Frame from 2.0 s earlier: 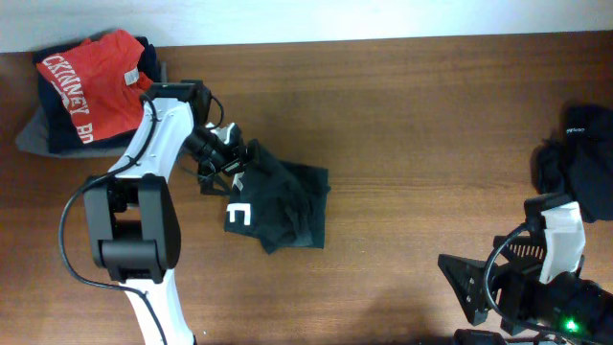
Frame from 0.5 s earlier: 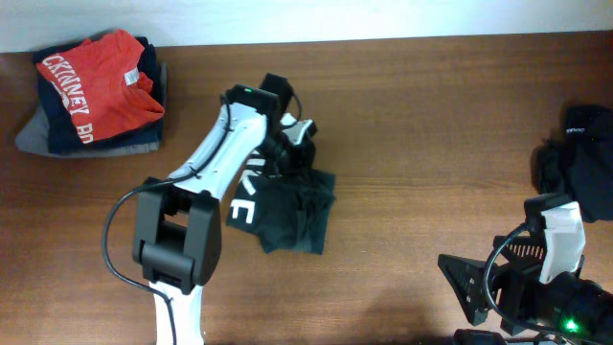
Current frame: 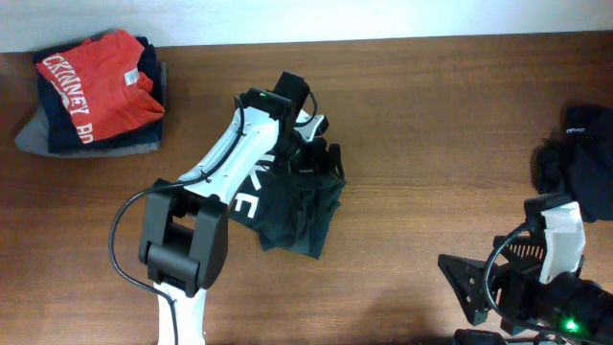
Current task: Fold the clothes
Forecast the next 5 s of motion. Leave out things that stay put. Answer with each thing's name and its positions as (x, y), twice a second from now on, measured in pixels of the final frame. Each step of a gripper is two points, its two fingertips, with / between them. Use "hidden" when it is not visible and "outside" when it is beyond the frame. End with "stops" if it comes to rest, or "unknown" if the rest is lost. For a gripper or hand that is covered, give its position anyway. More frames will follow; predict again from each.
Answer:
robot's left gripper: (306, 177)/(342, 175) (311, 172)/(349, 174) (258, 154)/(303, 159) (290, 168)/(332, 168) (297, 172)/(336, 171) (310, 168)/(351, 168) (314, 171)/(354, 167) (320, 164)/(358, 160) (332, 165)/(371, 163) (316, 166)/(354, 165) (312, 177)/(348, 175)

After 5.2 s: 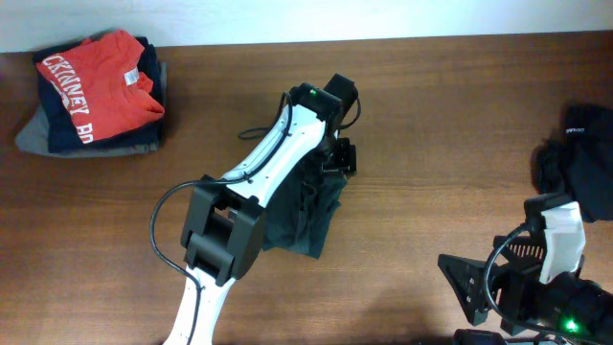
robot's left gripper: (315, 177)/(349, 174) (326, 179)/(360, 178) (329, 182)/(358, 181) (345, 177)/(348, 177) (362, 168)/(362, 168) (347, 178)/(391, 186) (332, 144)/(381, 159) (280, 144)/(330, 158) (245, 199)/(295, 210) (272, 204)/(317, 219) (280, 212)/(313, 224)

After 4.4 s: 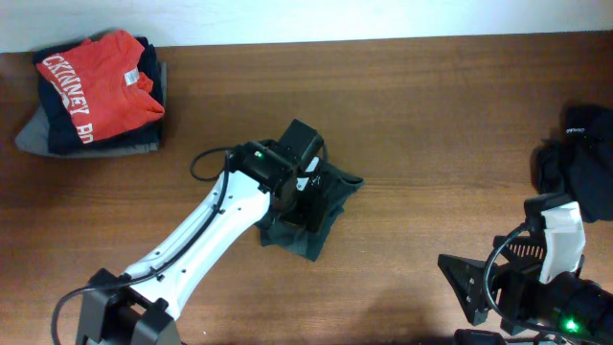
dark Nike T-shirt: (298, 198) (298, 198) (298, 198) (300, 202) (304, 216) (306, 222) stops
robot's left gripper: (270, 204)/(315, 219) (279, 211)/(313, 223) (293, 217)/(301, 220) (311, 235)/(311, 235) (329, 264)/(332, 266) (333, 272)/(337, 274) (317, 213)/(326, 218) (290, 222)/(290, 222) (322, 262)/(322, 262) (339, 279)/(339, 279) (359, 254)/(359, 254)

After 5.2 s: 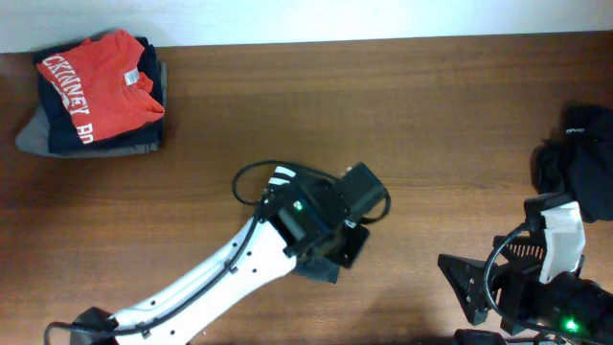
robot's left gripper: (340, 236)/(340, 236) (311, 252)/(311, 252) (311, 269)/(311, 269) (336, 218)/(336, 218) (322, 216)/(354, 231) (330, 222)/(338, 227) (331, 229)/(335, 232) (343, 238)/(349, 243) (339, 203)/(344, 206) (351, 233)/(351, 233) (336, 205)/(345, 211)

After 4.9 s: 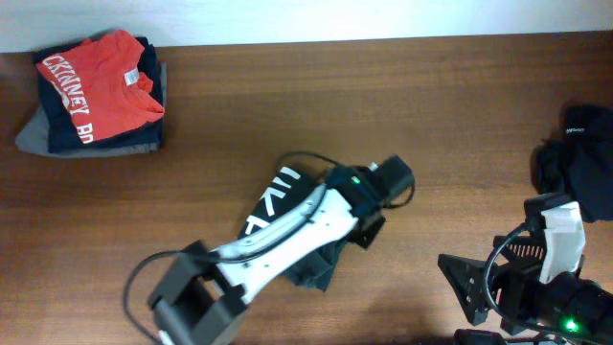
dark Nike T-shirt: (303, 226) (303, 226) (303, 226) (303, 226) (303, 226) (308, 229) (318, 226) (311, 195) (283, 142) (227, 94) (193, 67)
robot's left gripper: (348, 223)/(351, 225) (246, 165)/(292, 177) (221, 160)/(261, 164) (231, 196)/(263, 192) (246, 203)/(275, 200) (271, 212)/(296, 210) (291, 214)/(291, 214) (292, 176)/(293, 176) (255, 129)/(257, 130) (197, 87)/(199, 87) (172, 59)/(175, 59)

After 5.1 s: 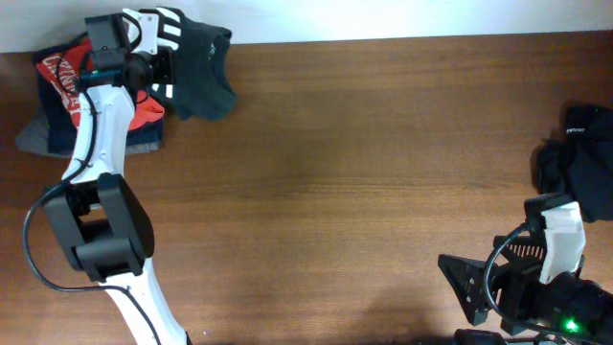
dark Nike T-shirt: (188, 63) (159, 62) (130, 60) (105, 59) (96, 64) (86, 67) (86, 67) (86, 67) (89, 68) (93, 69) (95, 70)
robot's left gripper: (167, 57)/(170, 57) (125, 50)/(128, 50) (103, 55)/(106, 54) (68, 60)/(72, 59) (57, 68)/(62, 67) (16, 93)/(62, 78) outside/(36, 62) outside (88, 43)/(88, 43) (107, 51)/(107, 51) (27, 16)/(27, 16)

